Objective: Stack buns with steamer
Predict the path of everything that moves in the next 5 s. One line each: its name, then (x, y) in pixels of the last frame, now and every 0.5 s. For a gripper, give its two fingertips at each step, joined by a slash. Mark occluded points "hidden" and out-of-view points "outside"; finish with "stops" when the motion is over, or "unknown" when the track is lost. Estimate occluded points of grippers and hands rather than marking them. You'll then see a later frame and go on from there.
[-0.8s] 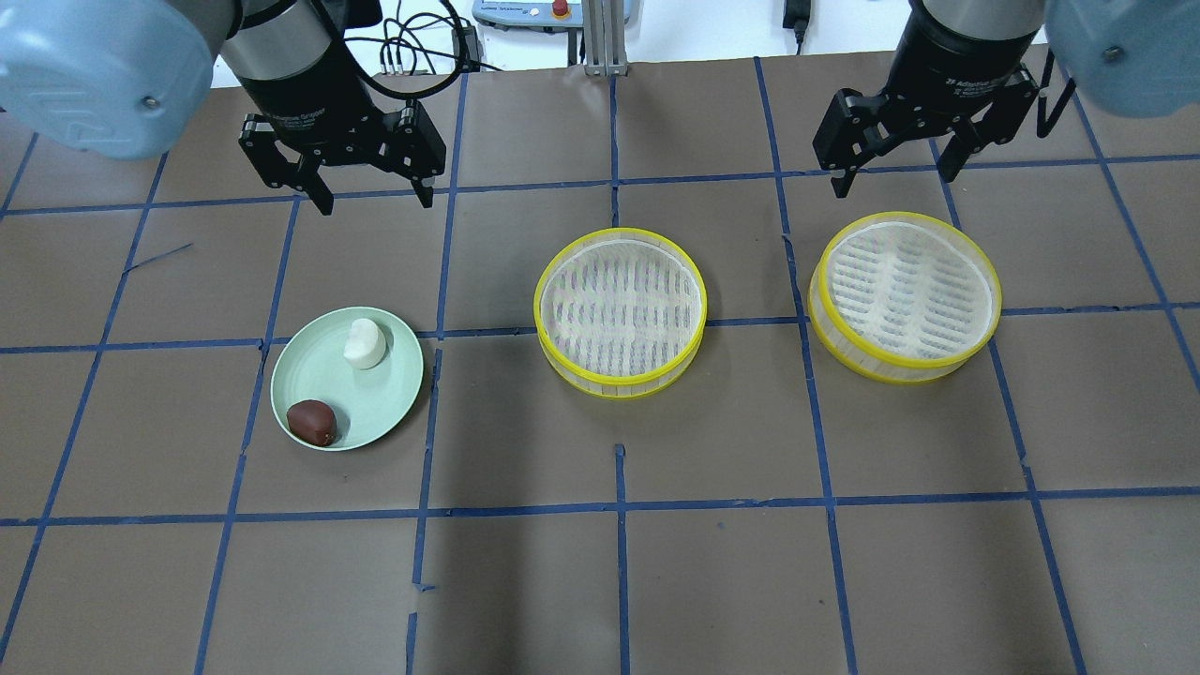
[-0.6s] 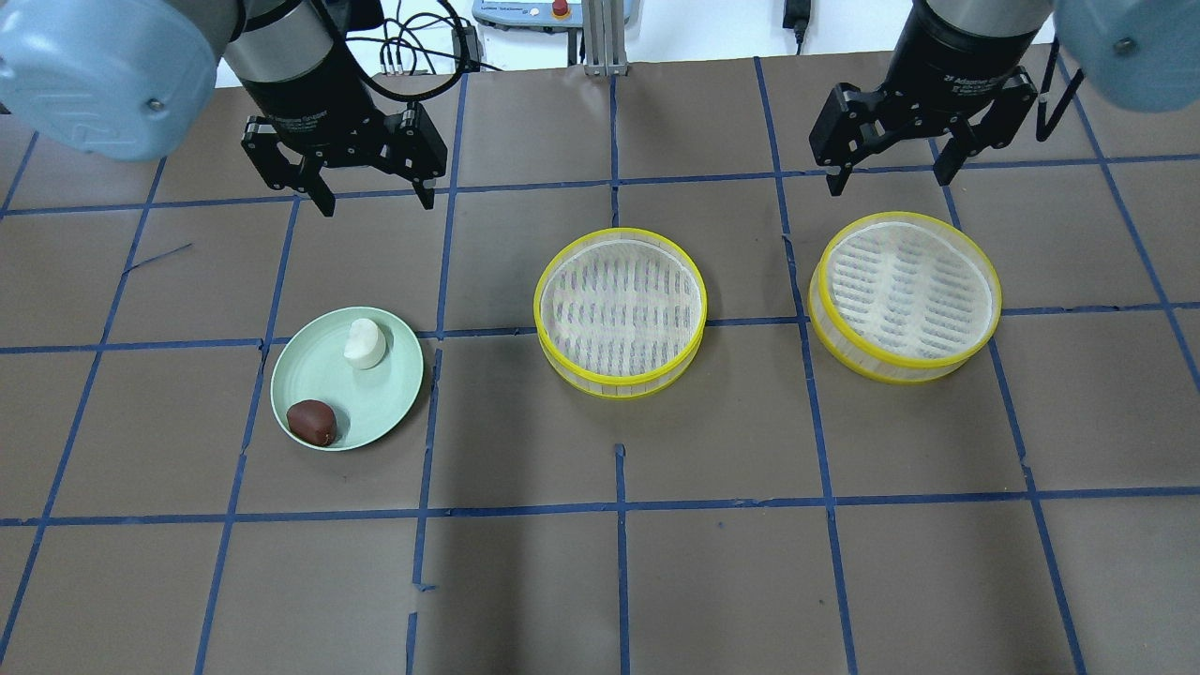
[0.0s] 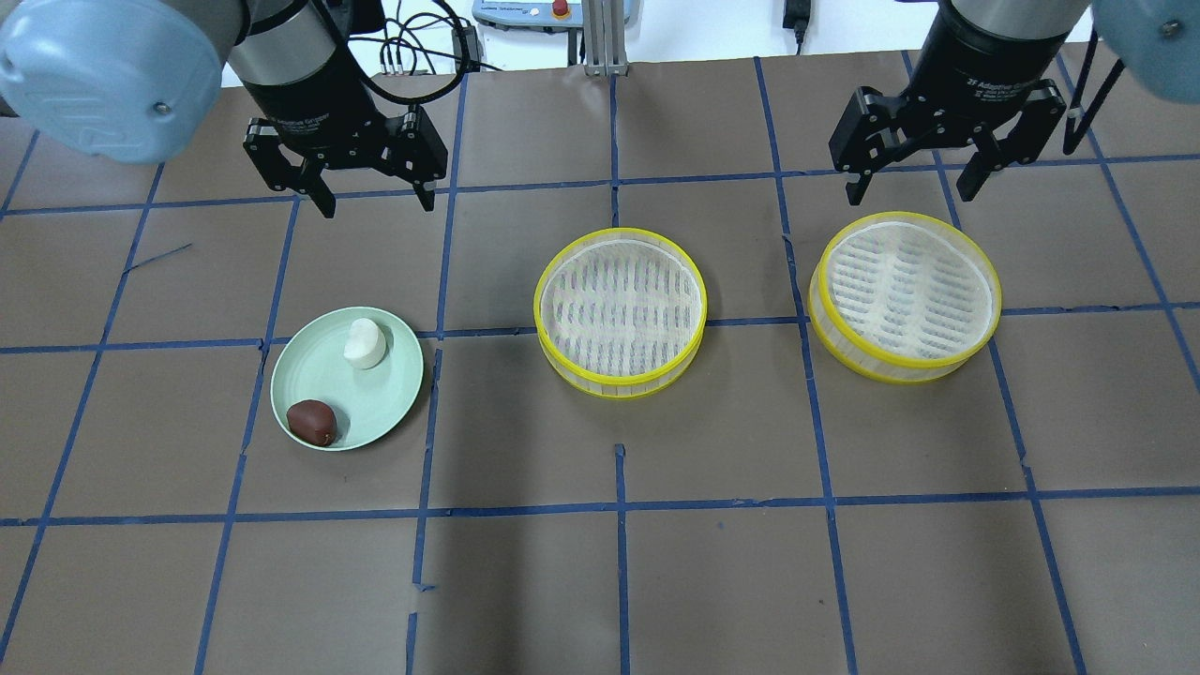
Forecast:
white bun: (364, 343) (364, 343) (364, 343) (364, 343) (367, 337) (401, 315) (518, 294) (598, 307) (592, 314) hidden hidden
yellow-rimmed steamer basket: (904, 296) (904, 296) (904, 296) (904, 296) (904, 296) (906, 297) (918, 286) (917, 253) (860, 231) (759, 237) (641, 263)
robot's left gripper: (337, 213)/(428, 206) (336, 246)/(423, 244) (336, 295)/(404, 304) (339, 324)/(392, 335) (357, 344)/(375, 348) (393, 308)/(399, 308) (532, 284)/(538, 282) (592, 297)/(604, 293) (474, 278)/(536, 272) (334, 322)/(397, 331) (302, 384)/(364, 395)
robot's right gripper: (855, 198)/(957, 194) (872, 210)/(969, 208) (952, 200)/(1032, 196) (984, 253)/(1056, 246) (970, 294)/(1034, 288) (982, 297)/(1010, 295) (1002, 278)/(1009, 277) (1018, 238)/(1025, 238) (973, 223)/(980, 223) (838, 231)/(845, 232) (727, 275)/(734, 277)

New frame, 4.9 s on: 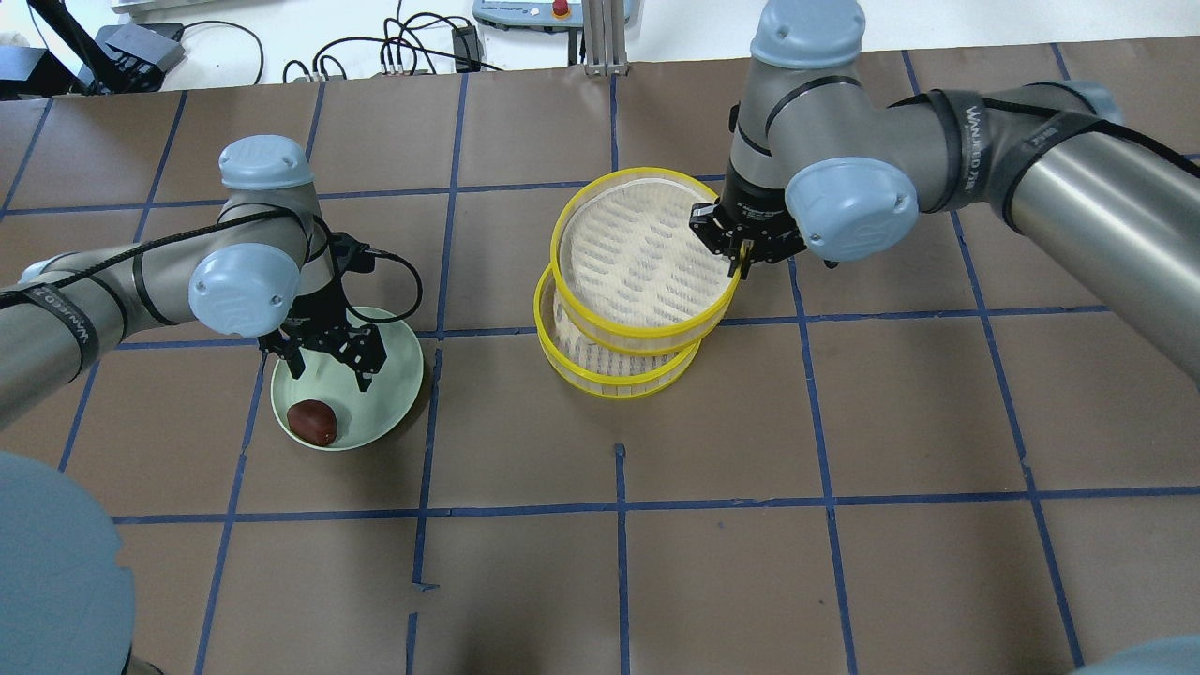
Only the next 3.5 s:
brown bun: (313, 422) (315, 424) (343, 361) (401, 297) (560, 275) (587, 266) stops
yellow-rimmed steamer basket: (645, 261) (620, 279) stops
robot's left gripper: (303, 376)/(365, 387) (308, 411)/(339, 416) (327, 371)/(333, 372) (393, 279)/(399, 278) (549, 264)/(555, 261) (566, 259)/(609, 233) (421, 216)/(507, 192) (318, 215)/(411, 208)
robot's right gripper: (736, 270)/(743, 271) (706, 291)/(713, 292) (705, 295)/(713, 296) (722, 256)/(776, 263) (876, 185)/(967, 190) (866, 189)/(969, 182) (838, 194)/(937, 187) (826, 184)/(924, 181)

